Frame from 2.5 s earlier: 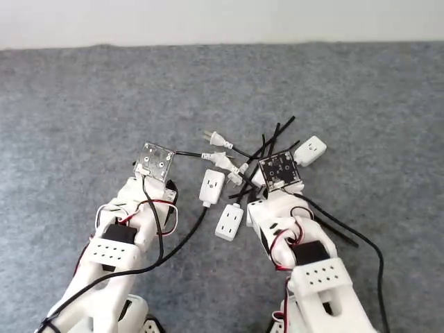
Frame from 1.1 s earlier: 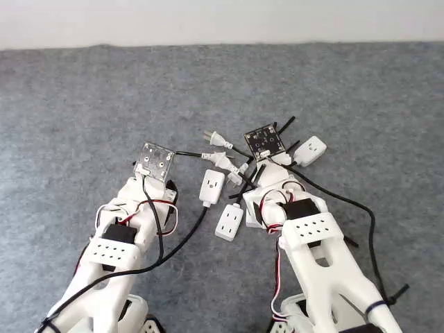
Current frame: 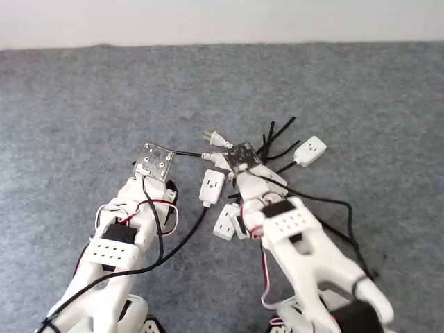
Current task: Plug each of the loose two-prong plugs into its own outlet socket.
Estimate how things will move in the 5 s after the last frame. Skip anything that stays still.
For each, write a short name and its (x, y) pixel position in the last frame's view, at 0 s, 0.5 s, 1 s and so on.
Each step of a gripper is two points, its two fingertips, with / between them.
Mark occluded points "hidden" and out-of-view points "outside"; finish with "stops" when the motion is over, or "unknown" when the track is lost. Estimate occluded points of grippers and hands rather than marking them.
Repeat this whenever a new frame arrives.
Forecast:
black cord piece: (264, 158) (254, 156) (330, 134) hidden hidden hidden hidden hidden (425, 172) stops
left gripper: (162, 178)/(171, 180) (159, 176)/(168, 179) (159, 176)/(168, 179) (159, 176)/(168, 179) (159, 176)/(174, 181) (159, 176)/(181, 184) (156, 176)/(183, 185) (151, 176)/(180, 184) (112, 162)/(141, 157) (99, 158)/(128, 148) (99, 158)/(128, 148)
right gripper: (248, 198)/(258, 193) (254, 193)/(260, 190) (320, 187)/(327, 187) (418, 210)/(423, 214) outside outside outside (373, 160)/(388, 164) (289, 150)/(305, 147) (254, 157)/(271, 150) (260, 178)/(275, 169)

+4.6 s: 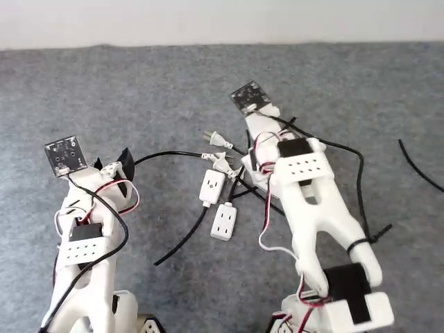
white two-prong plug with black cord: (251, 189) (251, 189) (251, 189) (251, 189) (251, 189) (251, 189) (251, 189) (251, 189) (251, 190) (262, 190) (277, 188)
right gripper: (251, 159)/(268, 152) (263, 183)/(277, 173) (274, 206)/(287, 195) (284, 226)/(295, 213) (289, 229)/(299, 215) (288, 227)/(298, 214) (287, 225)/(297, 213) (287, 226)/(297, 214) (290, 225)/(297, 218) (304, 222)/(308, 217) (335, 219)/(341, 214)

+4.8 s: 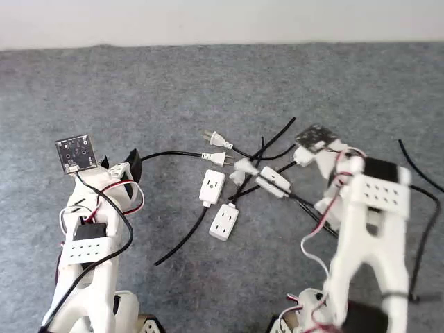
white two-prong plug with black cord: (277, 188) hidden hidden (334, 234) stops
white three-hole socket with black cord: (295, 199) (303, 206) (307, 209) stops
left gripper: (105, 156)/(135, 148) (105, 156)/(135, 148) (105, 156)/(135, 148) (105, 156)/(135, 148) (105, 156)/(135, 148) (106, 157)/(136, 149) (113, 161)/(143, 156) (118, 166)/(153, 161) (121, 167)/(159, 161) stops
right gripper: (321, 216)/(325, 211) (357, 223)/(364, 219) (375, 217)/(388, 215) (383, 204)/(402, 201) (348, 219)/(366, 214) (326, 251)/(343, 245) (323, 258)/(340, 251) (320, 263)/(338, 258) (321, 265)/(339, 263) stops

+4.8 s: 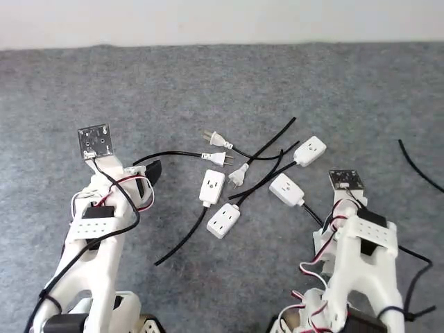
white two-prong plug with black cord: (334, 234) (333, 234) (333, 234) (328, 234) (326, 234) (334, 231) (337, 228) stops
white multi-outlet socket with black cord: (241, 200) (241, 200) (241, 200) (241, 200) (241, 200) (241, 200) (242, 200) (243, 198) (247, 189) (239, 178) (225, 195)
left gripper: (123, 167)/(160, 160) (123, 167)/(160, 160) (123, 167)/(160, 160) (134, 176)/(169, 176) (168, 199)/(201, 212) (201, 212)/(229, 231) (211, 211)/(234, 226) (221, 209)/(240, 221) (228, 205)/(246, 213) (225, 205)/(243, 207) (215, 220)/(235, 221)
right gripper: (321, 266)/(339, 264) (322, 265)/(338, 264) (323, 265)/(338, 264) (319, 262)/(334, 261) (317, 258)/(332, 258) (324, 258)/(338, 258) (326, 256)/(341, 256) stops

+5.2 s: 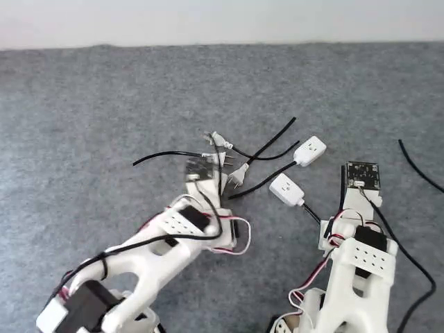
white two-prong plug with black cord: (339, 225) (339, 225) (339, 225) (322, 221) (291, 193) (242, 175) (199, 196) (194, 200) (190, 201) (203, 210) (225, 214)
left gripper: (212, 226)/(232, 226) (215, 230)/(255, 230) (213, 230)/(277, 232) (160, 215)/(226, 199) (125, 209)/(169, 188) (127, 207)/(138, 201) (138, 206)/(148, 202) (151, 202)/(161, 202) (168, 206)/(177, 209) (181, 219)/(188, 224) (164, 213)/(172, 217)
right gripper: (328, 254)/(343, 255) (328, 254)/(343, 255) (328, 254)/(343, 255) (313, 250)/(328, 249) (286, 227)/(300, 224) (244, 211)/(258, 205) (213, 226)/(225, 216) (210, 231)/(221, 219) (209, 233)/(220, 221) (212, 231)/(223, 220) (223, 224)/(235, 215)

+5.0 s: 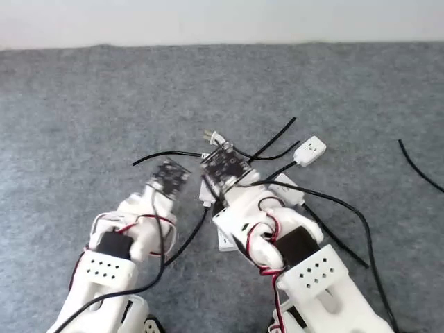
white two-prong plug with black cord: (227, 214) (225, 215) (222, 218) (217, 225) (222, 223) (222, 223) (219, 223) hidden hidden hidden hidden
left gripper: (162, 212)/(170, 216) (147, 200)/(155, 202) stops
right gripper: (224, 223)/(236, 214) (224, 228)/(236, 219) (222, 231)/(234, 222) (216, 236)/(227, 226) (220, 237)/(231, 226) (221, 236)/(232, 226) (219, 235)/(230, 225) (221, 237)/(232, 227) (223, 237)/(234, 227) (226, 237)/(237, 227) (229, 237)/(240, 227)

